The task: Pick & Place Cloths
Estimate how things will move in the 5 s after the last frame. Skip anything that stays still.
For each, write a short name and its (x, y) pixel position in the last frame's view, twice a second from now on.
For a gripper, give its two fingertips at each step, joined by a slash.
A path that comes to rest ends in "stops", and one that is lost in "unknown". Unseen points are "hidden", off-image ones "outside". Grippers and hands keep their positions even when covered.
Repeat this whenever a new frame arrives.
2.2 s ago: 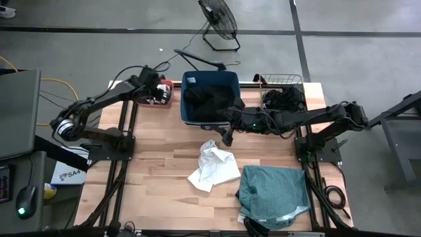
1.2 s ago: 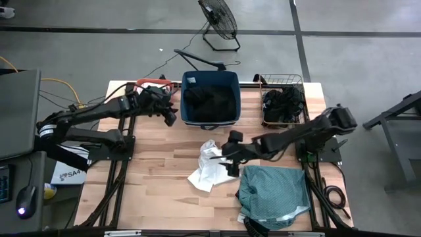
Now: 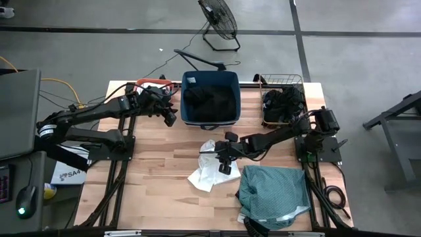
white cloth: (214, 167) (216, 159) (225, 145) (243, 123) (267, 106) (284, 96) (282, 98) (279, 103) stops
robot's right gripper: (216, 157)/(217, 153) (219, 154)/(219, 154) (234, 129)/(234, 129) (254, 103)/(254, 103) (281, 82)/(281, 82) (303, 69)/(303, 69) (293, 79)/(293, 79) (284, 99)/(284, 99) (292, 101)/(292, 101) (288, 110)/(288, 109) (286, 104)/(291, 102)

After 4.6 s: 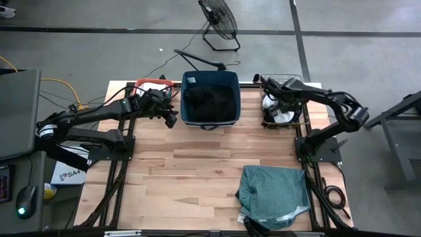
teal patterned cloth: (273, 196) (273, 196) (273, 196) (273, 196) (273, 196) (273, 196) (273, 196) (272, 195) (263, 187) (252, 176) (240, 161)
black boxer briefs: (257, 209) (257, 209) (257, 209) (257, 209) (257, 209) (257, 209) (257, 209) (257, 209) (251, 203) (244, 196) (242, 184)
robot's right gripper: (288, 109)/(288, 109) (286, 103)/(293, 100) (279, 118)/(287, 116) (280, 139)/(288, 135) (277, 159)/(285, 153) (271, 181)/(281, 176) (266, 184)/(275, 179) (264, 182)/(270, 178) (264, 179)/(266, 178) (251, 162)/(252, 161) (248, 147)/(249, 146)

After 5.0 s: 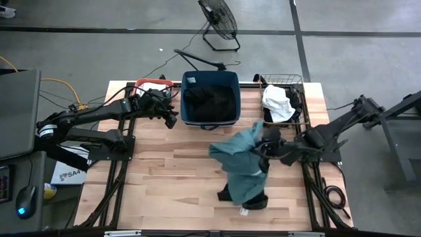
teal patterned cloth: (240, 161) (232, 153) (247, 122) (250, 102) (232, 85) (215, 73) (199, 61) (206, 76) (212, 91) (212, 98) (212, 100)
robot's right gripper: (248, 147)/(249, 146) (250, 137)/(250, 135) (266, 115)/(266, 113) (273, 91)/(274, 89) (249, 71)/(250, 70) (229, 49)/(229, 48) (213, 44)/(214, 42) (210, 62)/(211, 61) (218, 79)/(219, 78) (209, 93)/(209, 93) (209, 101)/(210, 101)

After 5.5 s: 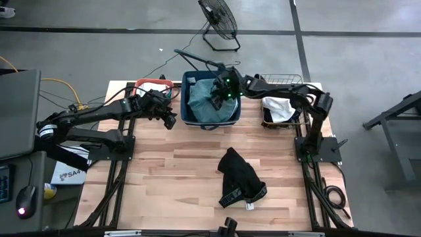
black boxer briefs: (240, 180) (240, 180) (240, 180) (240, 180) (240, 180) (240, 180) (240, 180) (240, 180) (239, 179) (237, 178) (237, 171)
robot's left gripper: (172, 109)/(176, 114) (172, 109)/(176, 114) (172, 109)/(176, 114) (171, 110)/(176, 115) (174, 114)/(178, 120) (178, 127)/(180, 135) (169, 130)/(169, 137) (166, 134)/(166, 141) stops
robot's right gripper: (208, 99)/(211, 94) (218, 99)/(224, 90) (235, 141)/(237, 130) (242, 167)/(243, 155) (243, 180)/(245, 168) (243, 183)/(246, 171) (241, 182)/(245, 170) (246, 182)/(250, 171) (247, 181)/(249, 170) (241, 184)/(242, 171) (238, 179)/(239, 171)

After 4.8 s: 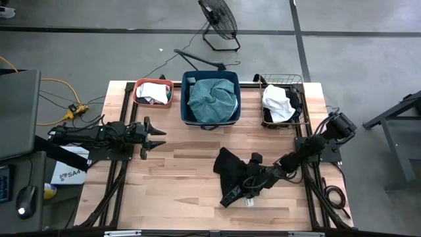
black boxer briefs: (236, 177) (238, 162) (239, 147) (246, 128) (273, 90) (275, 85) (276, 80) (273, 76) (263, 76) (286, 79) (287, 91)
robot's right gripper: (239, 181)/(240, 170) (235, 177)/(235, 176) (238, 161)/(238, 160) (256, 121)/(256, 120) (282, 92)/(283, 92) (297, 80)/(299, 79) (292, 81)/(293, 81) (281, 79)/(282, 78) (272, 73)/(273, 72) (298, 72)/(299, 72) (292, 90)/(293, 90)

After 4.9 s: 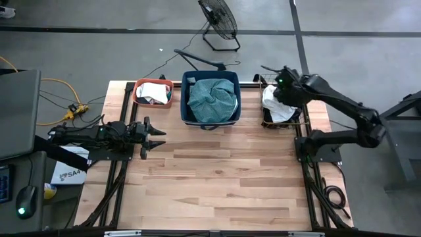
black boxer briefs: (288, 90) (282, 95) stops
robot's right gripper: (296, 86)/(297, 86) (280, 96)/(281, 96) (276, 101)/(277, 101) (276, 99)/(281, 96) (278, 93)/(286, 89) (283, 101)/(283, 101) (282, 104)/(282, 104) (279, 101)/(279, 101) (275, 100)/(275, 100) (256, 121)/(256, 121) (256, 131)/(256, 131)

